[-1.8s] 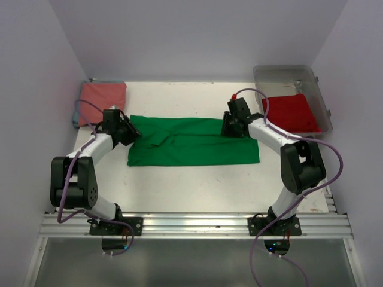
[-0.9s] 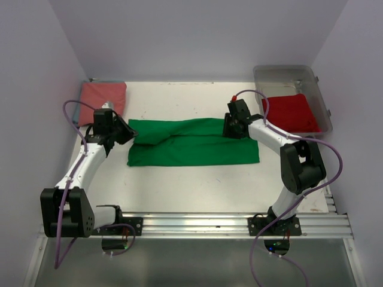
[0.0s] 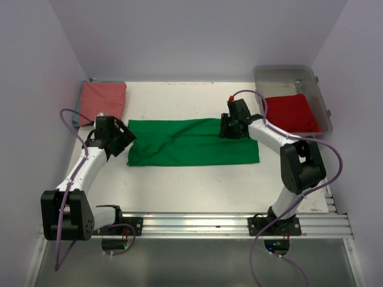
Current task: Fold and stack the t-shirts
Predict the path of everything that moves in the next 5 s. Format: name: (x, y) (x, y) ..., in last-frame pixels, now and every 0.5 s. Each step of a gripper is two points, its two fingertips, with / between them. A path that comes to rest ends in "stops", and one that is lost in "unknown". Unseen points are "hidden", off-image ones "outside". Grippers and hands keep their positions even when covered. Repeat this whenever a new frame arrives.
robot's left gripper: (125, 147)/(135, 137) (150, 133)/(150, 133) (151, 136)/(151, 136) (152, 135)/(152, 135) stops
robot's right gripper: (220, 136)/(227, 137) (222, 134)/(222, 134) (240, 134)/(249, 136) (253, 138)/(261, 140) (251, 129)/(260, 133) (245, 130)/(252, 133) (253, 132)/(256, 133) (255, 131)/(260, 133) (250, 136)/(255, 138) (253, 138)/(253, 138) (260, 132)/(260, 132)

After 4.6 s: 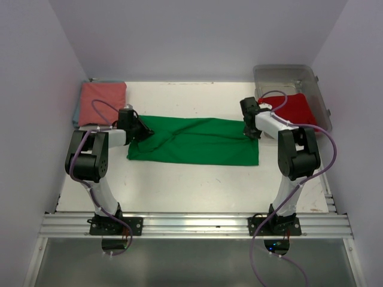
green t-shirt: (193, 141) (192, 142) (193, 141) (191, 136) (190, 133) (191, 142) (180, 154) (178, 166) (182, 171) stops
robot's left gripper: (153, 132)/(153, 132) (153, 132)/(153, 132) (153, 132)/(153, 132) (156, 116)/(156, 116) (157, 118)/(157, 118) (161, 115)/(161, 115) (174, 111)/(174, 111) (186, 119)/(186, 119) (183, 99)/(184, 98) (166, 93)/(171, 91) (162, 133)/(164, 132)
robot's right gripper: (254, 137)/(254, 137) (261, 133)/(261, 133) (246, 133)/(248, 134) (218, 133)/(218, 133) (227, 131)/(227, 131) (225, 151)/(225, 151) (193, 180)/(193, 180) (186, 199)/(186, 199) (195, 207)/(196, 207) (172, 168)/(190, 161) (193, 114)/(193, 114)

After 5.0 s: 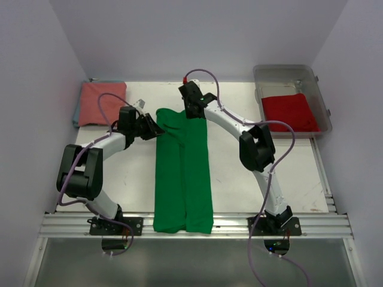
robot's left gripper: (162, 133)/(164, 132) (162, 134)/(163, 134) (167, 141)/(168, 140) (174, 132)/(179, 131) (177, 135)/(179, 133) (181, 128)/(181, 128) (195, 116)/(195, 116) (195, 121)/(202, 120) (189, 122)/(200, 124) (176, 137)/(185, 137) (179, 136)/(186, 135)

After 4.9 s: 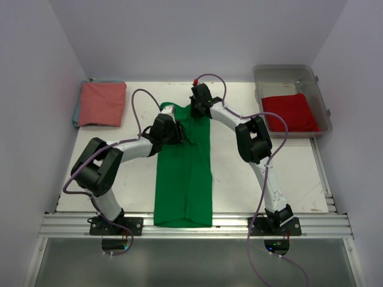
robot's left gripper: (179, 137)/(186, 136) (177, 135)/(183, 135) (182, 131)/(187, 130) (186, 131)/(192, 130) (190, 129)/(190, 129) (186, 130)/(191, 129) (187, 127)/(194, 127) (192, 127)/(192, 127) (191, 127)/(191, 127) (178, 130)/(178, 130) (173, 147)/(173, 147)

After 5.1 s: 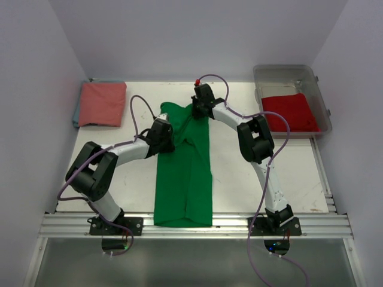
robot's left gripper: (172, 148)/(174, 148) (153, 137)/(171, 132) (158, 126)/(168, 122) (170, 124)/(176, 121) (173, 126)/(176, 124) (175, 125)/(175, 125) (172, 119)/(172, 119) (170, 110)/(170, 110) (158, 118)/(168, 114) (153, 106)/(167, 101) (178, 115)/(178, 115)
robot's right gripper: (194, 116)/(194, 116) (194, 116)/(194, 116) (194, 116)/(194, 116) (194, 116)/(194, 116) (194, 116)/(194, 116) (194, 116)/(194, 116) (195, 116)/(195, 116) (195, 116)/(195, 116) (197, 117)/(197, 117) (188, 118)/(201, 117) (201, 115)/(201, 115)

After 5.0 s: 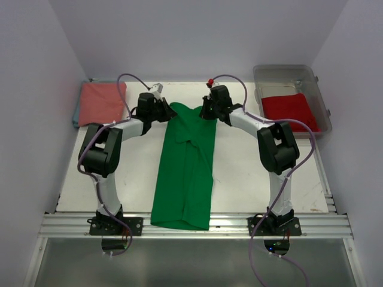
green t-shirt: (186, 169) (186, 169) (196, 152) stops
robot's left gripper: (177, 114)/(177, 114) (180, 119)/(180, 119) (183, 110)/(183, 110) (182, 98)/(182, 98) (169, 111)/(169, 111) (161, 129)/(161, 129) (161, 134)/(161, 134) (162, 136)/(162, 136) stops
robot's right gripper: (201, 115)/(201, 115) (210, 120)/(210, 120) (209, 105)/(209, 105) (214, 96)/(215, 96) (204, 115)/(210, 114) (203, 148)/(209, 147) (205, 154)/(207, 154) (203, 155)/(206, 154) stops

